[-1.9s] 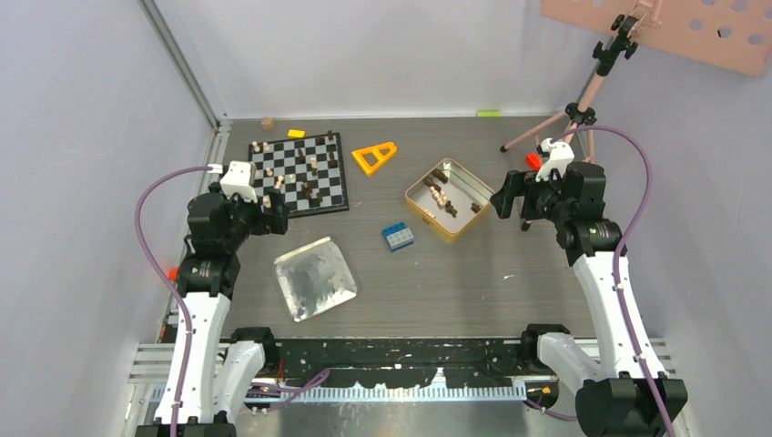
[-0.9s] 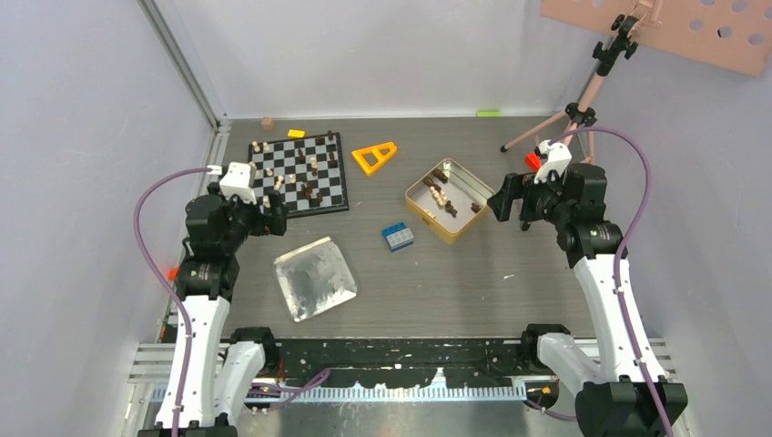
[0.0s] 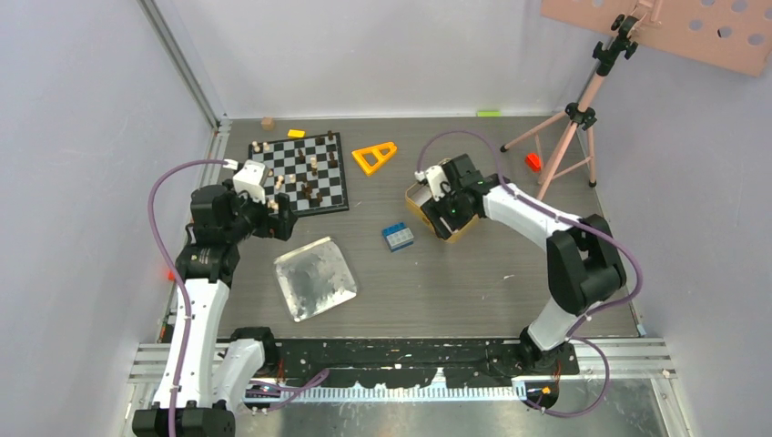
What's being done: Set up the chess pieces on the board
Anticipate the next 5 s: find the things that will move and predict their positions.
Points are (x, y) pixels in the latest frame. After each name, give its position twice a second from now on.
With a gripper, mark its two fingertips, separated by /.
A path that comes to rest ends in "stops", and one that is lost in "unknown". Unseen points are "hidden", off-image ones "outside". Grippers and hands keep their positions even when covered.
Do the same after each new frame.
yellow tin with chess pieces: (450, 199) (461, 216) (494, 240) (488, 250) (482, 260) stops
silver tin lid: (315, 279) (315, 279) (315, 279) (315, 279) (315, 279) (315, 279) (315, 279) (284, 282) (269, 282) stops
blue and grey toy brick: (397, 237) (397, 237) (397, 237) (397, 237) (397, 237) (397, 237) (397, 237) (397, 237) (397, 237) (412, 223) (450, 192)
robot's left gripper: (261, 204)/(296, 214) (266, 204)/(300, 218) (265, 212)/(297, 228) (264, 212)/(296, 226) (255, 210)/(289, 222) (312, 226)/(334, 252) (357, 258)/(367, 284) (319, 266)/(327, 293) (292, 260)/(305, 293) (282, 255)/(300, 286) (248, 240)/(279, 256)
robot's right gripper: (439, 235)/(455, 221) (465, 253)/(466, 251) (510, 280)/(510, 278) (504, 300)/(504, 298) (502, 303)/(503, 280) (457, 263)/(464, 240) (460, 249)/(472, 229) (444, 253)/(458, 233) (393, 247)/(413, 226) (395, 241)/(413, 227) (447, 192)/(469, 184)

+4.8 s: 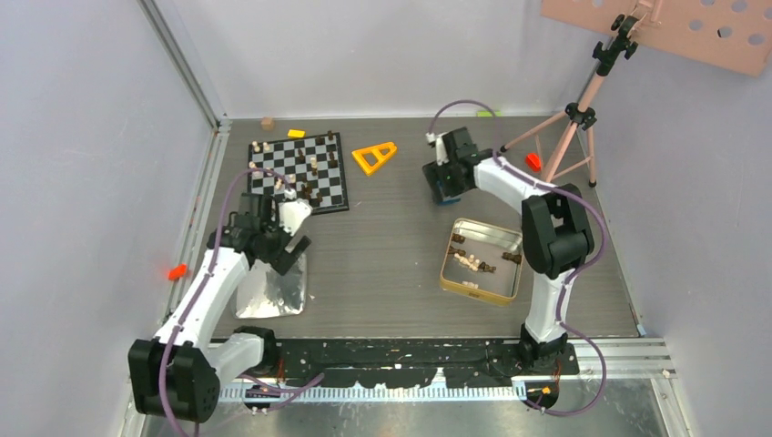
black and white chessboard: (297, 176) (297, 176) (297, 176) (297, 176) (297, 176) (299, 176) (317, 186) (342, 199) (367, 216) (375, 221) (378, 223)
blue and grey toy brick: (446, 193) (458, 191) (463, 190) hidden hidden hidden hidden hidden (463, 190) hidden hidden
orange triangular frame: (374, 157) (374, 157) (374, 157) (374, 157) (374, 157) (374, 157) (390, 156) (411, 156) (421, 156) stops
light wooden chess piece: (314, 163) (314, 163) (314, 163) (314, 163) (314, 163) (315, 163) (336, 174) (363, 190) (390, 208) stops
light wooden pawn: (292, 177) (292, 177) (292, 177) (292, 177) (292, 177) (294, 177) (313, 187) (338, 200) (364, 217) (370, 223) (372, 225)
light wooden chess piece: hidden (267, 200) (267, 200) (267, 200) (267, 200) (268, 200) (285, 209) (307, 222) (333, 237) (343, 248) (346, 252)
robot's left gripper: (260, 239)/(288, 262) (217, 228)/(252, 229) (222, 214)/(252, 201) (239, 210)/(260, 194) (248, 206)/(262, 192) (251, 204)/(261, 193) (262, 209)/(273, 201) (292, 221)/(305, 218) (316, 234)/(329, 234) (324, 251)/(339, 252) (302, 217)/(323, 214)
robot's right gripper: (435, 200)/(457, 191) (449, 197)/(476, 188) (411, 185)/(437, 171) (358, 196)/(377, 187) (343, 194)/(358, 190) (342, 198)/(349, 196) (356, 208)/(361, 207) (387, 231)/(391, 230) (411, 255)/(419, 252) (417, 245)/(433, 239) (417, 216)/(436, 211)

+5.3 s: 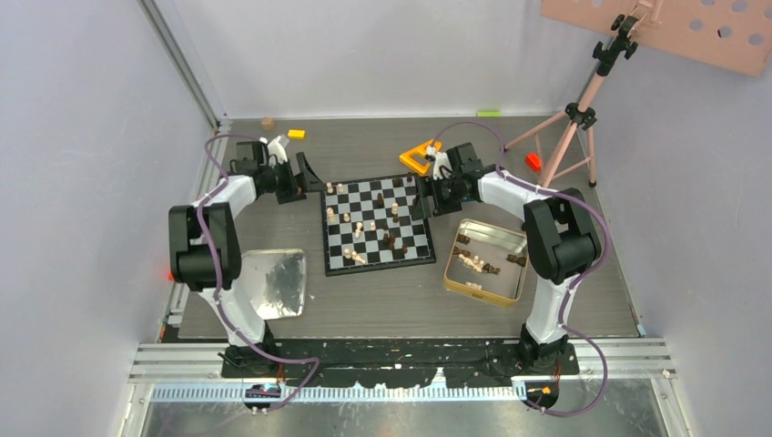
black and white chessboard: (378, 223) (378, 223) (374, 236) (370, 248) (371, 256) stops
light wooden chess piece: (394, 209) (394, 209) (392, 222) (390, 236) (391, 241) (391, 241) (392, 243) stops
light wooden pawn: (372, 225) (372, 225) (368, 237) (365, 251) (367, 258) stops
light wooden chess piece: (346, 252) (346, 252) (341, 265) (336, 278) (339, 288) stops
robot's left gripper: (306, 196)/(326, 187) (315, 174)/(331, 161) (340, 179)/(350, 167) (346, 195)/(356, 182) (353, 203)/(364, 191) (376, 198)/(387, 188) (402, 204)/(414, 195) (411, 208)/(424, 198) (348, 170)/(367, 163) (287, 189)/(317, 198) (273, 196)/(305, 206)
robot's right gripper: (413, 218)/(433, 214) (413, 225)/(431, 222) (413, 229)/(428, 226) (411, 258)/(426, 254) (417, 257)/(432, 251) (426, 240)/(442, 232) (436, 234)/(453, 226) (440, 233)/(458, 224) (412, 229)/(425, 213) (399, 250)/(406, 236) (399, 249)/(403, 240)

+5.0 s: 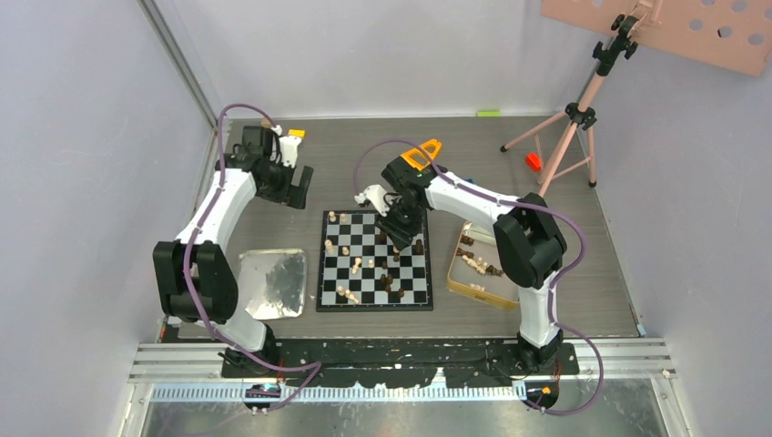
light wooden chess piece: (396, 247) (395, 247) (380, 241) (354, 232) hidden hidden hidden hidden hidden hidden hidden
robot's left gripper: (272, 196)/(304, 205) (267, 195)/(300, 203) (258, 198)/(292, 205) (253, 200)/(287, 207) (227, 212)/(264, 213) (204, 222)/(241, 219) stops
robot's right gripper: (399, 249)/(403, 240) (398, 251)/(400, 246) (391, 245)/(392, 242) (361, 232)/(362, 229) (344, 234)/(345, 231) (342, 237)/(343, 234) (340, 232)/(341, 229) (338, 232)/(340, 224) (336, 231)/(338, 225) (333, 231)/(334, 226) (335, 238)/(339, 228)

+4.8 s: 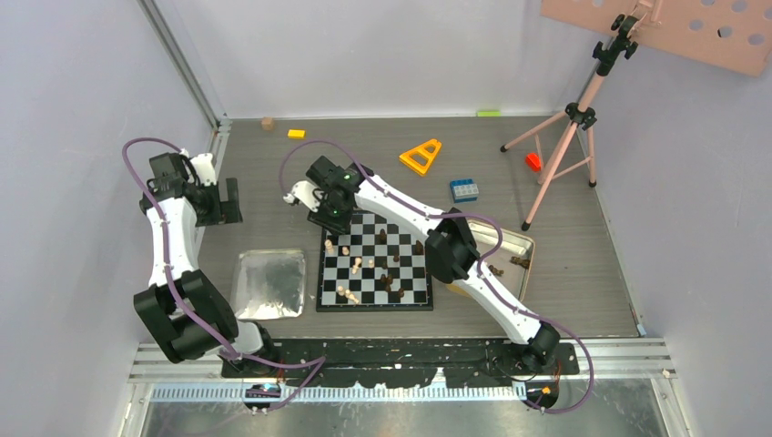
light wooden pawn: (370, 262) (370, 262) (370, 262) (370, 262) (370, 262) hidden hidden hidden (344, 226) stops
robot's left gripper: (204, 223)/(240, 219) (209, 220)/(245, 216) (256, 200)/(285, 209) (349, 217)/(363, 240) (371, 242)/(378, 260) (370, 254)/(375, 268) (372, 259)/(374, 264) (359, 241)/(361, 244) (348, 220)/(351, 222) (345, 224)/(347, 226) (345, 226)/(347, 228)
robot's right gripper: (335, 236)/(338, 227) (340, 238)/(345, 225) (374, 213)/(381, 200) (437, 218)/(446, 211) (453, 222)/(460, 216) stops

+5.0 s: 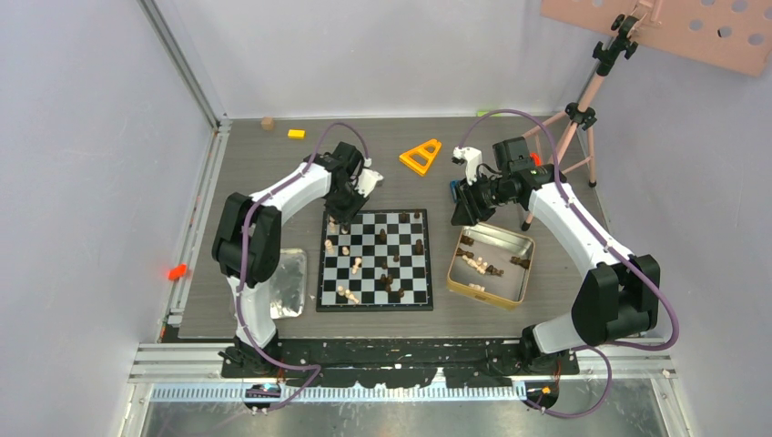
robot's left gripper: (344, 226)/(347, 228) (341, 222)/(348, 229) (344, 221)/(354, 233) (340, 277)/(344, 294) (339, 280)/(343, 294) (341, 286)/(342, 290) (331, 292)/(333, 296) (330, 292)/(331, 296) (328, 293)/(329, 297) (328, 283)/(333, 300) (344, 279)/(347, 292)

